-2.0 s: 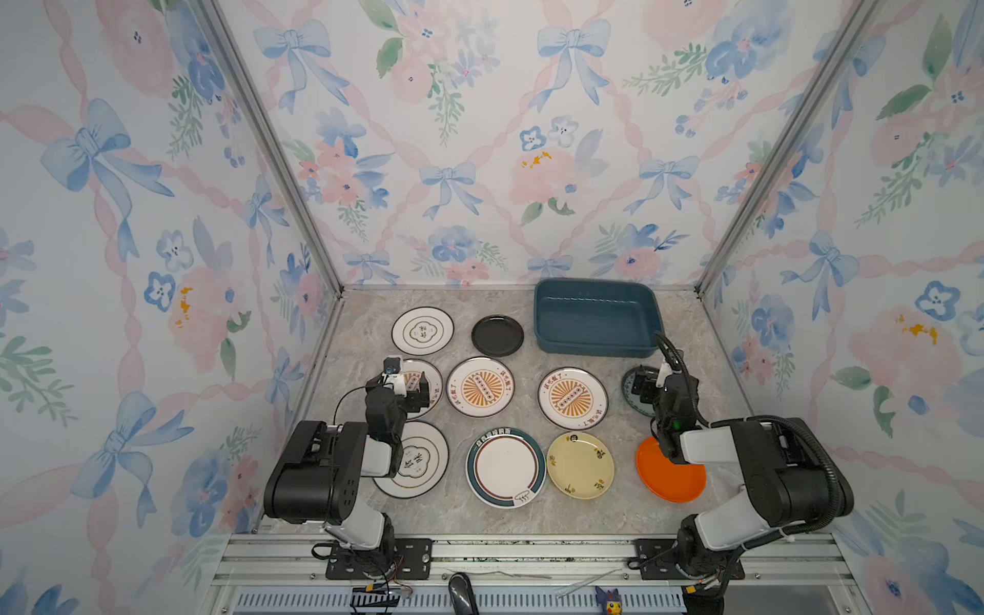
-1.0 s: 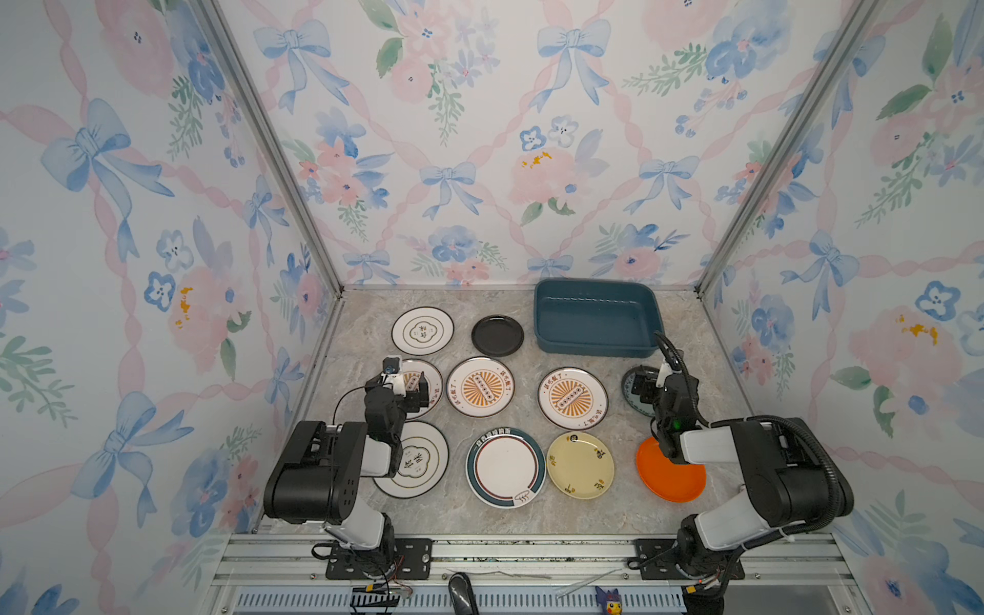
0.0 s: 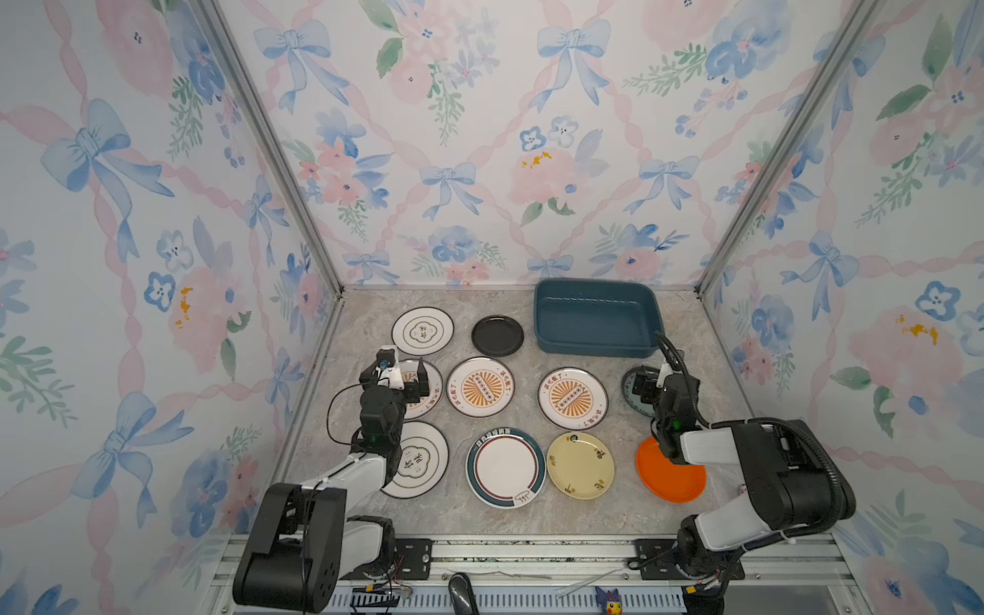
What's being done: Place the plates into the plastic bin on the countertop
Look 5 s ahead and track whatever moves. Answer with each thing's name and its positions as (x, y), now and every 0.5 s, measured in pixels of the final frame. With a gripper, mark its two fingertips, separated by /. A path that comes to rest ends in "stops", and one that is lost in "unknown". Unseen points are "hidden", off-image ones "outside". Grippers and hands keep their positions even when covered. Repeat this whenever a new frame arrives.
white plate with orange sunburst: (572, 398) (572, 398) (572, 398) (572, 398) (571, 398) (569, 397) (569, 395) (573, 389) (572, 386) (569, 380) (567, 378)
robot's left gripper: (381, 360)/(422, 360) (407, 349)/(445, 349) (436, 369)/(471, 372) (444, 377)/(477, 380) (444, 377)/(477, 380) (456, 383)/(487, 387) (485, 383)/(512, 390) (506, 391)/(526, 397) (532, 394)/(547, 399) (541, 388)/(549, 390) (541, 385)/(543, 385)
robot's right gripper: (643, 368)/(681, 373) (642, 368)/(680, 373) (613, 334)/(646, 337) (592, 392)/(612, 400) (591, 403)/(602, 409) (596, 406)/(600, 409) (600, 401)/(600, 401) (606, 390)/(607, 390) (606, 385)/(606, 386) (600, 382)/(600, 382) (597, 383)/(597, 383)

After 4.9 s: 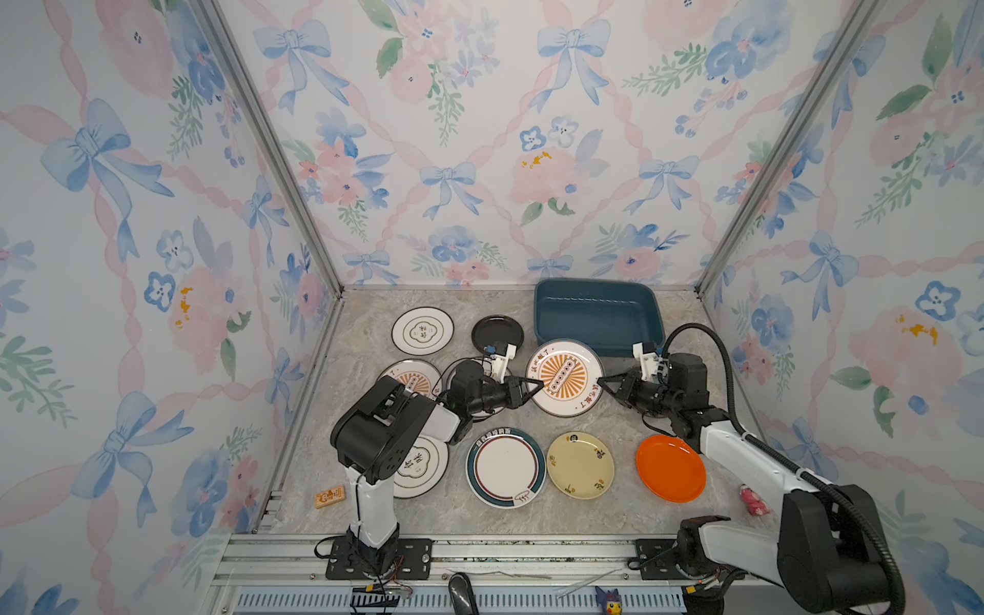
white plate with orange sunburst: (566, 378) (571, 379) (566, 380) (582, 349) (589, 331) (589, 320) (584, 311) (572, 313) stops
robot's left gripper: (542, 386)/(544, 386) (548, 385)/(550, 386) (543, 386)/(547, 387) (520, 378)/(539, 385) (481, 371)/(512, 381) (454, 381)/(488, 385) (448, 380)/(482, 381) (447, 380)/(481, 381) (442, 386)/(476, 385) (441, 393)/(475, 389) (430, 390)/(464, 385)
robot's right gripper: (598, 381)/(598, 381) (584, 378)/(589, 381) (579, 379)/(579, 379) (598, 344)/(598, 345) (607, 312)/(608, 313) (607, 307)/(608, 308) (592, 313)/(593, 314) (577, 314)/(583, 322) (577, 313)/(588, 323) (591, 318)/(608, 325) (563, 333)/(577, 340)

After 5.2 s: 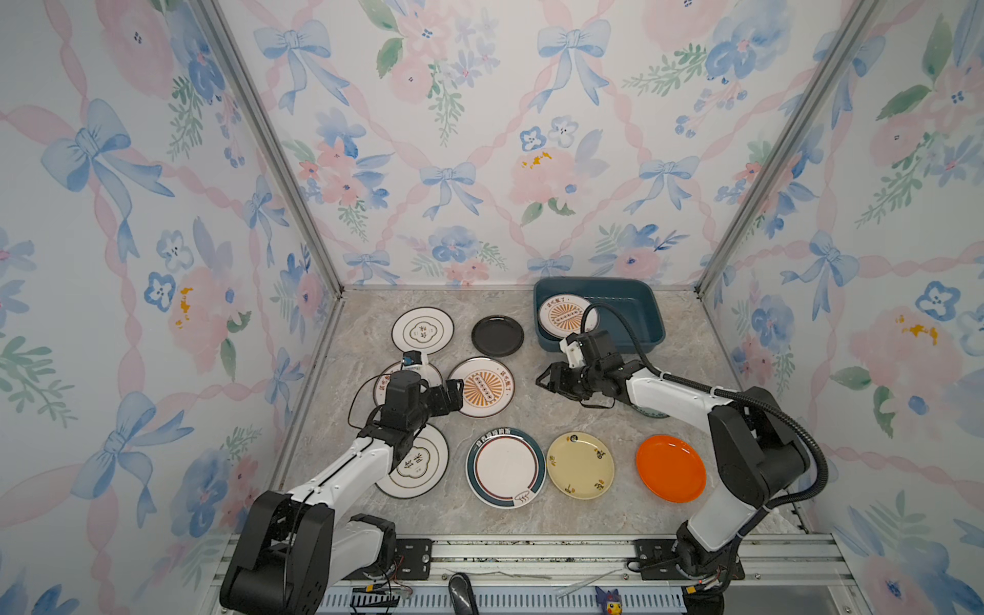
white plate with orange sunburst: (480, 386) (480, 386) (480, 386) (480, 387) (492, 381) (502, 376) (501, 378) (507, 372) (510, 366) (511, 361) (525, 343)
robot's left gripper: (429, 388)/(462, 382) (427, 388)/(460, 382) (426, 388)/(459, 382) (426, 388)/(460, 382) (431, 391)/(464, 385) (452, 394)/(480, 390) (478, 382)/(488, 381) (486, 373)/(490, 373) (492, 367)/(494, 367) (491, 371)/(500, 371) (478, 379)/(503, 381)
robot's right gripper: (538, 380)/(552, 385) (519, 397)/(533, 404) (505, 392)/(516, 399) (505, 396)/(507, 397) (517, 395)/(517, 395) (532, 385)/(532, 385) (531, 385)/(531, 385) (533, 383)/(534, 384) (527, 372)/(527, 376) (526, 371)/(526, 371) (541, 352)/(541, 352)

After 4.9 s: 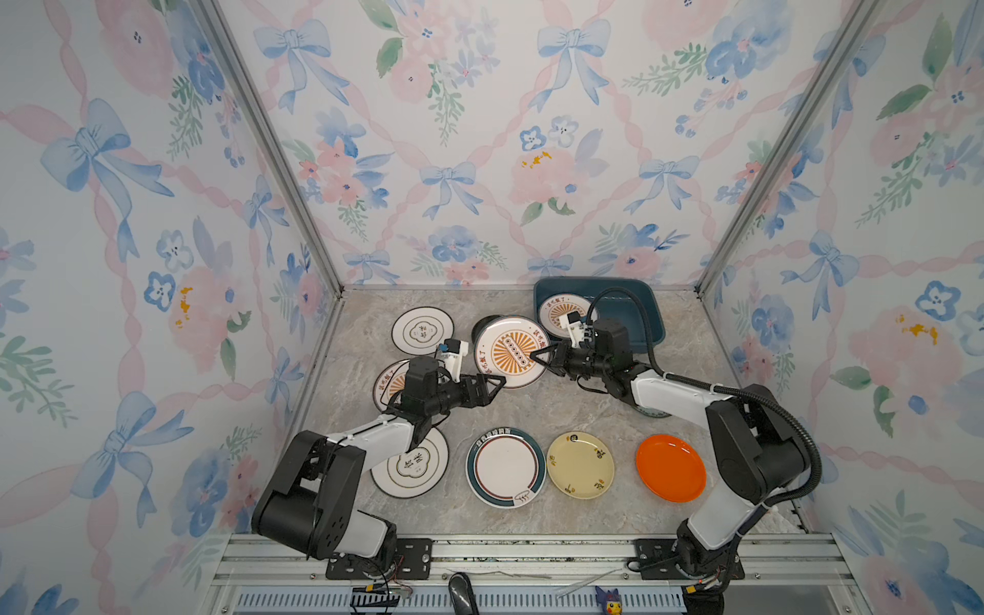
white plate with orange sunburst: (512, 352) (560, 317) (580, 305) (575, 312) stops
robot's left gripper: (482, 379)/(505, 380) (471, 380)/(498, 382) (470, 384)/(498, 387) (470, 385)/(498, 387) (471, 386)/(498, 389) (472, 387)/(499, 389) (483, 391)/(509, 396) (503, 385)/(529, 392) (507, 383)/(533, 391) (511, 379)/(536, 386) (515, 380)/(539, 387)
robot's right gripper: (532, 355)/(532, 355) (584, 312)/(584, 312) (597, 308)/(598, 309) (589, 315)/(590, 316) (588, 312)/(596, 322) (594, 325)/(606, 334) (617, 342)/(632, 348) (598, 430)/(614, 435) (598, 450)/(612, 456) (602, 456)/(606, 458) (612, 452)/(613, 452)

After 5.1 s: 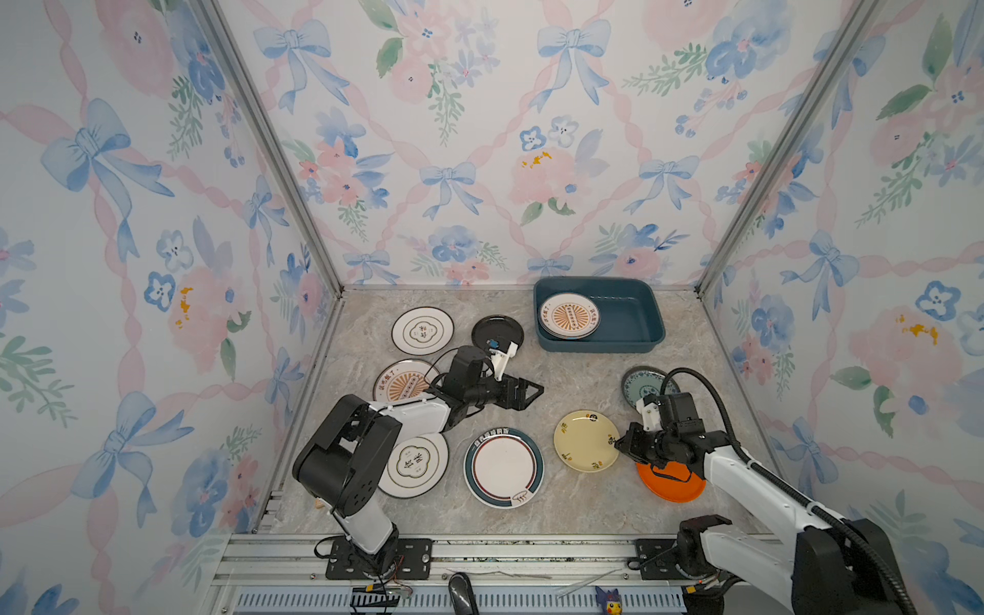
yellow plate: (587, 441) (583, 418) (577, 403) (565, 393) (564, 391) (558, 386) (580, 360) (628, 314) (632, 316) (628, 321) (624, 325)
robot's left gripper: (519, 382)/(543, 390) (533, 393)/(552, 399) (543, 398)/(559, 404) (550, 397)/(554, 398) (549, 394)/(551, 395) (543, 391)/(547, 392) (540, 391)/(552, 396) (515, 386)/(533, 393) (502, 388)/(521, 395) stops
robot's right gripper: (616, 446)/(616, 446) (611, 418)/(611, 418) (604, 404)/(605, 404) (593, 396)/(593, 396) (580, 389)/(585, 392) (572, 382)/(573, 382) (597, 355)/(597, 355) (650, 311)/(650, 311) (650, 312)/(650, 313) (646, 320)/(647, 320) (643, 323)/(649, 326)

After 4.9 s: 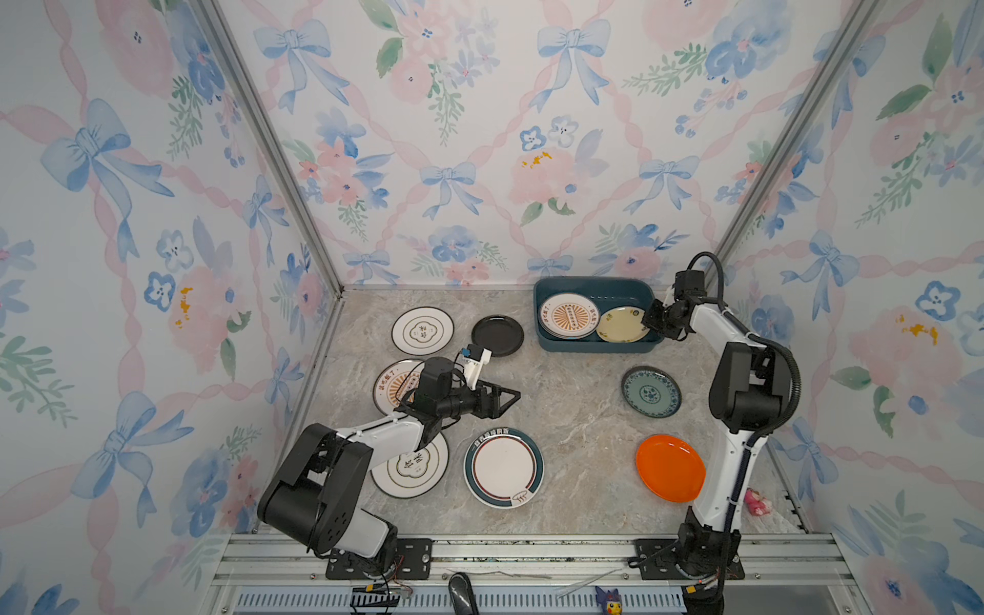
small black plate: (497, 335) (497, 335) (497, 335) (497, 335) (497, 335) (498, 335) (501, 337) (500, 352) (511, 375) (523, 379) (537, 378)
robot's left gripper: (501, 389)/(519, 395) (501, 389)/(519, 395) (477, 381)/(499, 379) (473, 364)/(491, 352) (476, 354)/(489, 344) (479, 349)/(484, 345) (478, 349)/(480, 347) (477, 360)/(478, 359) (484, 383)/(485, 382) (501, 382)/(502, 381) (510, 377)/(512, 377)
robot's right gripper: (643, 321)/(649, 325) (647, 327)/(654, 331) (624, 320)/(634, 324) (606, 351)/(616, 355) (612, 352)/(623, 356) (614, 354)/(625, 359) (615, 359)/(625, 364) (607, 365)/(619, 370) (567, 373)/(580, 378) (549, 379)/(559, 383) (551, 379)/(552, 380)

